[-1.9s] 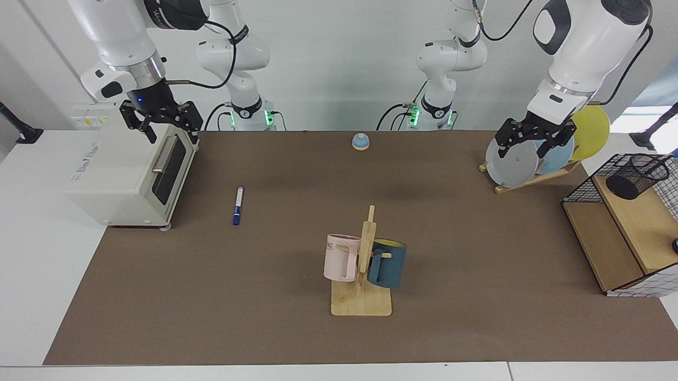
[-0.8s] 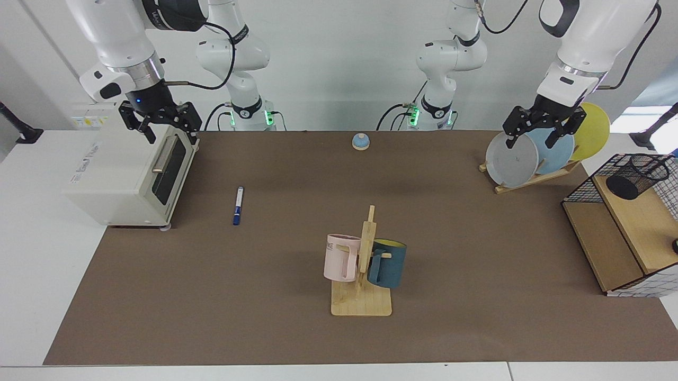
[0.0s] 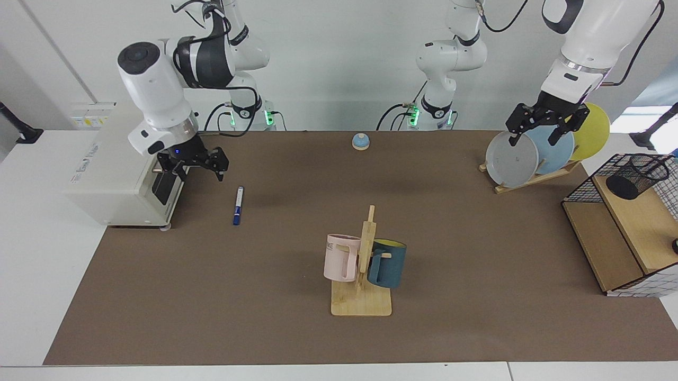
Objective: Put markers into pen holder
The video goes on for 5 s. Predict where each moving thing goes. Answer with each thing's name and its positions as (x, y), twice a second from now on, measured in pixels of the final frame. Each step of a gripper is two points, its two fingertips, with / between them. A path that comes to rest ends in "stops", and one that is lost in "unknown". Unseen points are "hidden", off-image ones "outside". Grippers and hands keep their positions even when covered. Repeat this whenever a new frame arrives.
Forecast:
blue and white marker: (238, 205) (238, 205) (238, 205) (238, 205) (242, 205) (259, 189) (292, 161) (337, 139) (371, 128) (385, 127) (388, 129)
robot's left gripper: (511, 143)/(547, 142) (512, 142)/(547, 141) (513, 140)/(548, 139) (511, 140)/(546, 139) (499, 154)/(532, 154) (498, 157)/(531, 156) (489, 156)/(524, 158) (452, 148)/(485, 164) (439, 142)/(457, 167) (422, 124)/(429, 149) (405, 114)/(408, 135)
robot's right gripper: (184, 178)/(218, 178) (211, 210)/(240, 211) (220, 217)/(247, 219) (224, 217)/(247, 220) (234, 218)/(239, 219) (239, 209)/(243, 211) (273, 163)/(275, 167) (323, 137)/(323, 141) (354, 129)/(355, 134) (365, 131)/(366, 135) (371, 130)/(372, 135)

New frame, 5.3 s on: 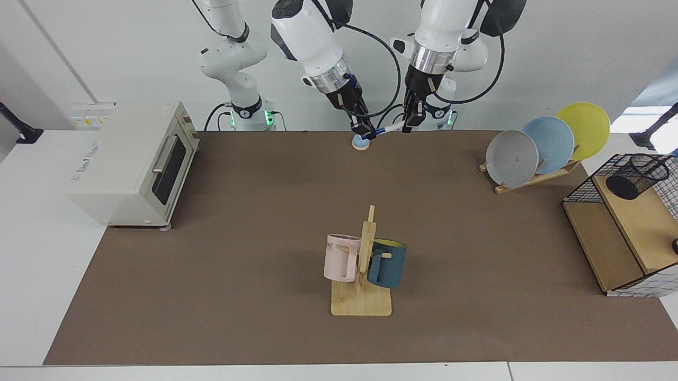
blue and white marker: (388, 129) (394, 132) (434, 142) (507, 156) (575, 159) (641, 159) (671, 151) (670, 163) (658, 172) (651, 175) (650, 175)
robot's left gripper: (405, 125)/(406, 132) (407, 128)/(407, 132) (448, 138)/(451, 142) (519, 146)/(524, 150) (586, 149)/(592, 153) (658, 140)/(665, 144) outside outside outside (672, 146)/outside (598, 174)/(632, 197)
robot's right gripper: (371, 131)/(372, 135) (371, 129)/(372, 136) (317, 128)/(333, 145) (223, 149)/(254, 156) (175, 152)/(210, 150) stops

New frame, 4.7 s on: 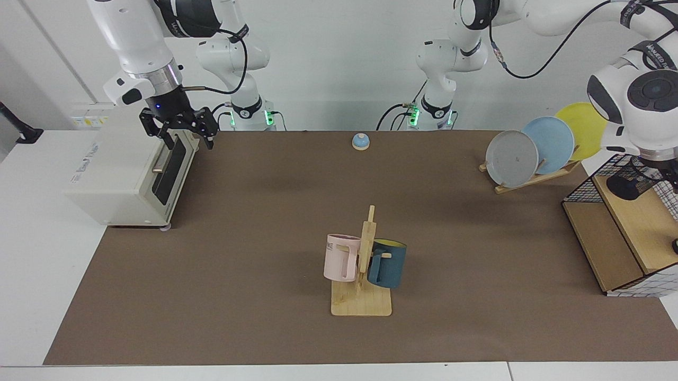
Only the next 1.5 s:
robot's left gripper: (649, 158)/(677, 186) (575, 177)/(610, 196) (504, 186)/(537, 197) (500, 187)/(536, 195)

